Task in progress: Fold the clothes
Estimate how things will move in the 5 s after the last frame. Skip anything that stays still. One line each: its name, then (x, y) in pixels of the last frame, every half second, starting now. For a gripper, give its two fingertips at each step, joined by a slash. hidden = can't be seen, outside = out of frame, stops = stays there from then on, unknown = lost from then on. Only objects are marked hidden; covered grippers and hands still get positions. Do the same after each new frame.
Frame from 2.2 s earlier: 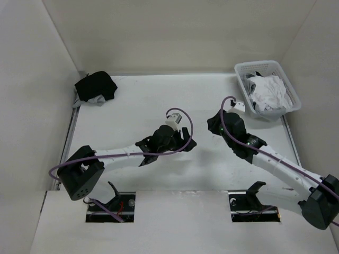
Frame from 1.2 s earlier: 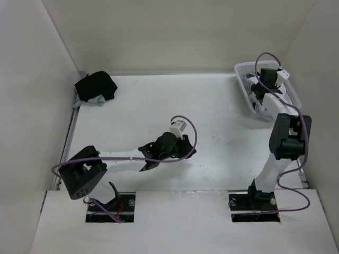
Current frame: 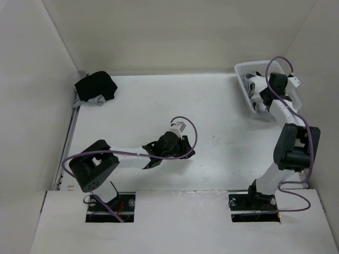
white tank top: (266, 92) (235, 112) (203, 133) (175, 151) (175, 151) (175, 151) (174, 142) (170, 113) (168, 99) (170, 97) (170, 97)
robot's left gripper: (191, 151)/(195, 152) (183, 136)/(187, 136) (139, 121)/(145, 117) (144, 130)/(149, 127) (153, 146)/(158, 143) (154, 148)/(158, 146) (153, 146)/(154, 145) (133, 79)/(134, 79) (119, 74)/(120, 73) (126, 146)/(132, 140) (144, 101)/(147, 99)
robot's right gripper: (268, 95)/(268, 95) (273, 64)/(273, 64) (235, 57)/(235, 57) (192, 130)/(198, 132) (183, 131)/(187, 131) (179, 125)/(183, 126) (184, 125)/(184, 125) (190, 66)/(190, 66) (198, 84)/(198, 84) (198, 148)/(198, 148) (191, 129)/(192, 129)

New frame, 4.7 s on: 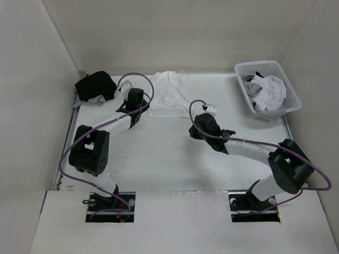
robot's left gripper: (142, 106)/(146, 103) (156, 105)/(160, 104) (154, 106)/(159, 105) (157, 105)/(161, 104) (159, 107)/(161, 107) (156, 108)/(157, 108) (152, 93)/(153, 92) (152, 105)/(156, 104) (153, 107)/(157, 106) (154, 108)/(156, 108) (148, 93)/(150, 92)
robot's right gripper: (190, 129)/(192, 130) (194, 128)/(195, 128) (193, 130)/(195, 131) (192, 131)/(193, 131) (195, 125)/(198, 126) (197, 120)/(202, 122) (195, 110)/(200, 113) (195, 112)/(199, 114) (195, 113)/(199, 115) (196, 114)/(198, 115) (200, 105)/(200, 105)

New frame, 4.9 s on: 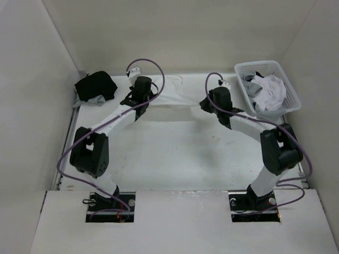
white tank top: (171, 95) (178, 97) (180, 82) (178, 84) (172, 116) (172, 130) (172, 130) (172, 131) (172, 140) (170, 144) (172, 133)
robot's left gripper: (147, 92)/(149, 91) (142, 77)/(143, 76) (151, 75)/(152, 74) (136, 67)/(137, 66) (140, 145)/(142, 144) (137, 149)/(142, 146) (137, 152)/(142, 148) (141, 154)/(142, 153) (138, 158)/(139, 157) (134, 138)/(135, 137) (141, 112)/(142, 111)
robot's right gripper: (201, 103)/(201, 103) (217, 78)/(217, 78) (206, 71)/(206, 71) (212, 66)/(212, 66) (202, 150)/(203, 150) (202, 152)/(207, 154) (204, 161)/(207, 162) (202, 165)/(203, 165) (203, 177)/(203, 177) (209, 152)/(209, 152) (210, 121)/(210, 121)

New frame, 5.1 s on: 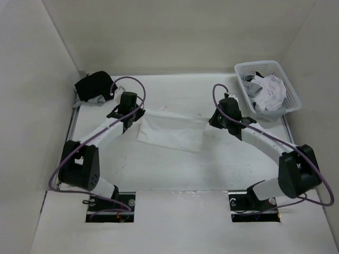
white tank top: (172, 130) (169, 129) (169, 129) (169, 129) (169, 129) (169, 129) (167, 131) (163, 133) (163, 140) (167, 153) (173, 152)
robot's left gripper: (141, 112)/(142, 111) (137, 110)/(144, 104) (129, 140)/(134, 136) (134, 135)/(136, 133) (133, 139)/(136, 135) (135, 138)/(137, 136) (136, 136)/(136, 136) (129, 121)/(129, 120) (109, 110)/(110, 110) (120, 137)/(121, 136) (139, 122)/(140, 121)
robot's right gripper: (210, 121)/(210, 121) (201, 113)/(205, 115) (197, 145)/(199, 146) (193, 145)/(197, 146) (194, 142)/(198, 144) (195, 143)/(198, 145) (197, 146)/(198, 146) (200, 136)/(200, 136) (210, 138)/(210, 138) (201, 158)/(201, 158) (207, 130)/(207, 130)

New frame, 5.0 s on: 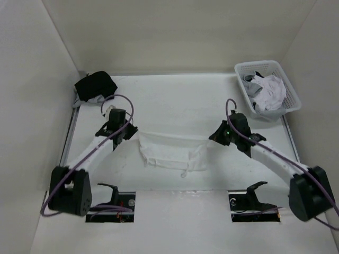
white tank top: (173, 151) (171, 157) (168, 162) (167, 163) (172, 144) (172, 141) (170, 146) (170, 149) (171, 151) (173, 152) (175, 153)
robot's left gripper: (136, 130)/(137, 129) (140, 103)/(141, 103) (124, 124)/(125, 123) (133, 135)/(134, 134) (143, 117)/(144, 116) (136, 125)/(137, 124) (133, 132)/(134, 132) (133, 145)/(134, 144) (127, 149)/(132, 145) (156, 149)/(161, 147) (147, 150)/(151, 147)
robot's right gripper: (209, 137)/(209, 137) (199, 116)/(199, 116) (206, 152)/(206, 152) (205, 144)/(205, 144) (200, 124)/(200, 124) (205, 132)/(205, 132) (201, 146)/(201, 146) (203, 159)/(203, 159) (205, 161)/(210, 163) (205, 153)/(211, 156) (203, 154)/(203, 154)

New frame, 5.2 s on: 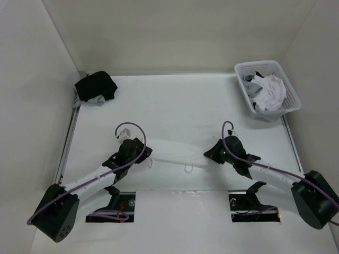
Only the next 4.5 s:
white tank top: (176, 153) (177, 151) (170, 151) (169, 151) (171, 148) (176, 142) (169, 131) (127, 106) (93, 86) (93, 86)
robot's left gripper: (147, 152)/(151, 149) (142, 148)/(146, 145) (136, 145)/(140, 142) (140, 146)/(144, 143) (146, 154)/(155, 150) (160, 149)/(165, 145) (170, 104)/(171, 104) (87, 83)/(90, 76) (102, 114)/(104, 106) (168, 122)/(178, 119)
robot's right gripper: (204, 154)/(204, 154) (198, 145)/(198, 145) (165, 140)/(165, 140) (160, 144)/(161, 144) (197, 145)/(202, 146) (197, 146)/(202, 146) (198, 143)/(203, 144) (199, 144)/(204, 145) (196, 148)/(201, 149) (200, 144)/(207, 145)

